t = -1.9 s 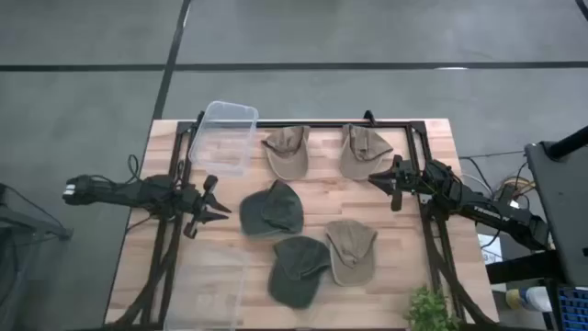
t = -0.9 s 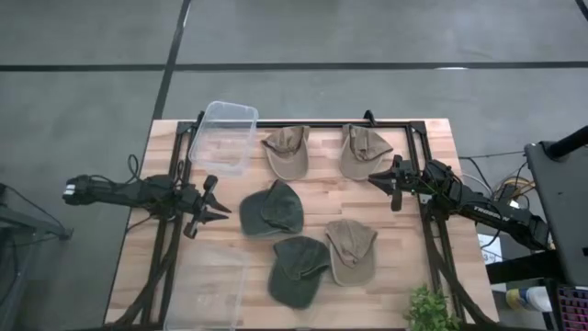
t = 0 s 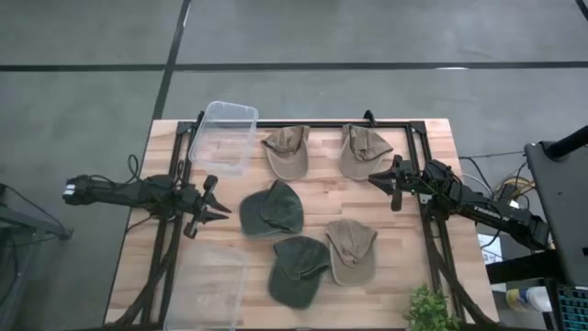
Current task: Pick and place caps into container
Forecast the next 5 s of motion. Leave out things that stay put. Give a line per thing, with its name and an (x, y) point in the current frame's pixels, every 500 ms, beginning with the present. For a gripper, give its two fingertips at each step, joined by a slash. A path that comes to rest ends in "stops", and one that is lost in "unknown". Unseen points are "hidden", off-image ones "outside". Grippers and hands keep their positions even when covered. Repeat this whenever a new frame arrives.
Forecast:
tan cap: (365, 152) (365, 152) (365, 152) (365, 152) (365, 152) (365, 152) (363, 152) (357, 151) (346, 138) (332, 119) (296, 123)
robot's left gripper: (232, 214)/(230, 218) (232, 214)/(230, 218) (235, 201)/(235, 205) (235, 193)/(235, 197) (235, 194)/(235, 198) (235, 194)/(235, 198) (235, 194)/(235, 197) (235, 194)/(235, 197) (234, 190)/(233, 193) (228, 172)/(228, 175) (240, 160)/(243, 167)
robot's right gripper: (368, 180)/(368, 177) (368, 179)/(368, 176) (369, 176)/(369, 174) (365, 174)/(365, 175) (359, 172)/(366, 174) (366, 178)/(376, 180) (367, 170)/(375, 172) (367, 163)/(368, 163) (364, 150)/(364, 150) (349, 138)/(349, 138) (310, 138)/(310, 138)

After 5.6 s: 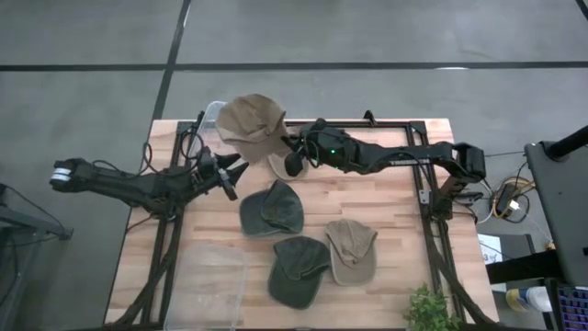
tan cap: (253, 127) (256, 122) (255, 122) (253, 125) (251, 124) (248, 124) (243, 127) (213, 110) (231, 120) (231, 131) (231, 142)
robot's left gripper: (241, 154)/(247, 162) (235, 149)/(242, 157) (236, 148)/(242, 156) (237, 150)/(244, 158) (237, 148)/(243, 156) (236, 149)/(237, 149) (219, 142)/(219, 142) (196, 131)/(196, 131) (206, 131)/(206, 132) (207, 139)/(207, 139) (210, 145)/(212, 146)
robot's right gripper: (283, 136)/(283, 136) (288, 132)/(288, 131) (283, 135)/(283, 135) (284, 135)/(284, 135) (281, 142)/(281, 141) (279, 146)/(280, 144) (282, 153)/(290, 140) (286, 158)/(294, 143) stops

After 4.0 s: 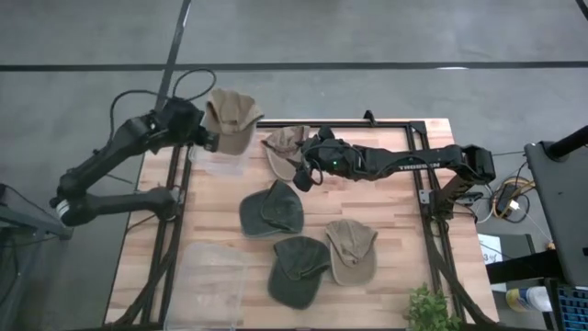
tan cap: (231, 120) (231, 131) (231, 142) (231, 147) stops
tan cap: (287, 152) (287, 152) (287, 152) (287, 152) (287, 152) (287, 152) (287, 152) (292, 149) (298, 127) (295, 85) (283, 66)
robot's left gripper: (206, 131)/(206, 132) (207, 139)/(207, 139) (210, 145)/(212, 146) (207, 144)/(214, 148) (204, 124)/(212, 128) (204, 109)/(210, 114) (203, 109)/(210, 114) (204, 110)/(211, 116) (207, 109)/(214, 115) (216, 103)/(220, 110) (227, 91)/(231, 98)
robot's right gripper: (287, 159)/(295, 145) (287, 159)/(295, 145) (287, 159)/(295, 145) (288, 160)/(296, 146) (302, 150)/(311, 140) (305, 149)/(314, 144) (297, 154)/(305, 149) (305, 152)/(305, 152) (315, 130)/(315, 130) (319, 90)/(319, 90) (308, 75)/(308, 75)

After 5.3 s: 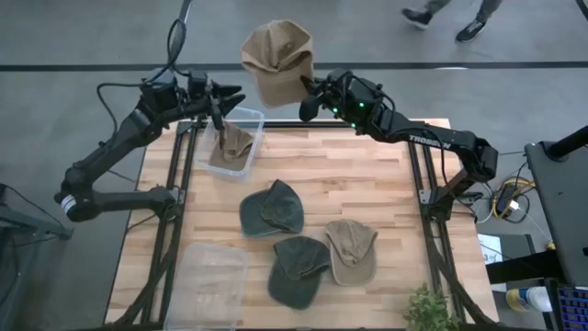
tan cap: (278, 63) (275, 63) (272, 64) (270, 72) (259, 86) (243, 101) (234, 116) (235, 130) (234, 141) stops
robot's left gripper: (238, 88)/(242, 95) (252, 92)/(255, 100) (250, 88)/(255, 94) (252, 95)/(252, 95) (242, 111)/(242, 111) (214, 120)/(215, 120) (205, 123)/(206, 123) (212, 137)/(213, 138) (214, 148)/(214, 148) (215, 147)/(219, 150) (212, 121)/(219, 125)
robot's right gripper: (302, 77)/(302, 77) (298, 77)/(298, 76) (295, 82)/(295, 81) (292, 86)/(293, 86) (291, 109)/(301, 97) (298, 124)/(310, 108) (299, 132)/(311, 116) (300, 137)/(310, 120) (301, 138)/(311, 121) (301, 138)/(311, 122) (306, 146)/(316, 130)

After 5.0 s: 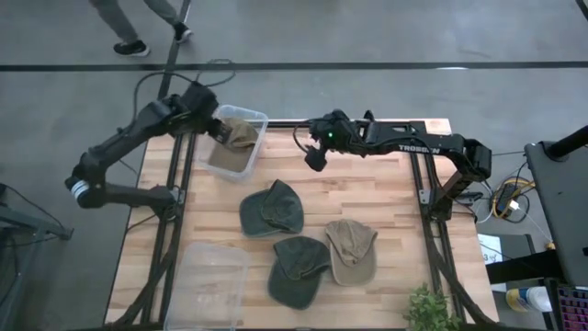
tan cap: (351, 252) (351, 252) (351, 252) (351, 252) (351, 252) (351, 252) (351, 252) (351, 252) (351, 250) (349, 244) (348, 238)
robot's left gripper: (212, 121)/(219, 125) (227, 116)/(232, 121) (226, 118)/(230, 123) (228, 119)/(232, 124) (227, 119)/(231, 124) (231, 126)/(234, 131) (225, 125)/(227, 131) stops
robot's right gripper: (306, 146)/(316, 130) (322, 164)/(334, 151) (335, 185)/(347, 174) (342, 194)/(355, 182) (345, 200)/(359, 188) (350, 218)/(366, 207) (360, 242)/(378, 233) (366, 260)/(384, 251) (364, 261)/(381, 254) (369, 259)/(370, 259) (376, 240)/(376, 240)

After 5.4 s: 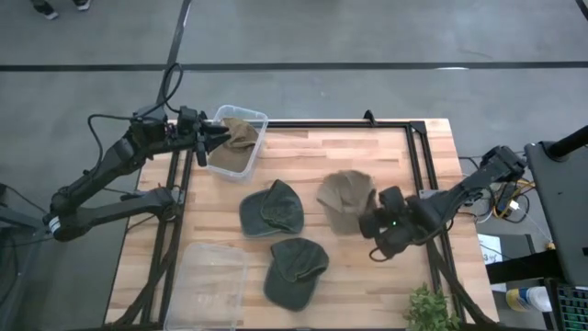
tan cap: (346, 201) (335, 167) (321, 137) (307, 119) (290, 118) (277, 119) (262, 120) (252, 113) (244, 112) (240, 128) (240, 137)
robot's left gripper: (226, 129)/(228, 134) (229, 132)/(231, 138) (237, 137)/(238, 143) (243, 140)/(243, 147) (249, 142)/(250, 150) (250, 140)/(251, 148) (249, 136)/(249, 137) (234, 126)/(234, 127) (217, 120)/(218, 120) (218, 132)/(218, 132) (222, 144)/(222, 144)
robot's right gripper: (374, 211)/(374, 211) (366, 181)/(366, 181) (344, 155)/(344, 154) (331, 138)/(332, 138) (312, 137)/(313, 137) (297, 137)/(297, 137) (291, 140)/(292, 139) (294, 146)/(303, 136) (301, 155)/(314, 140) stops

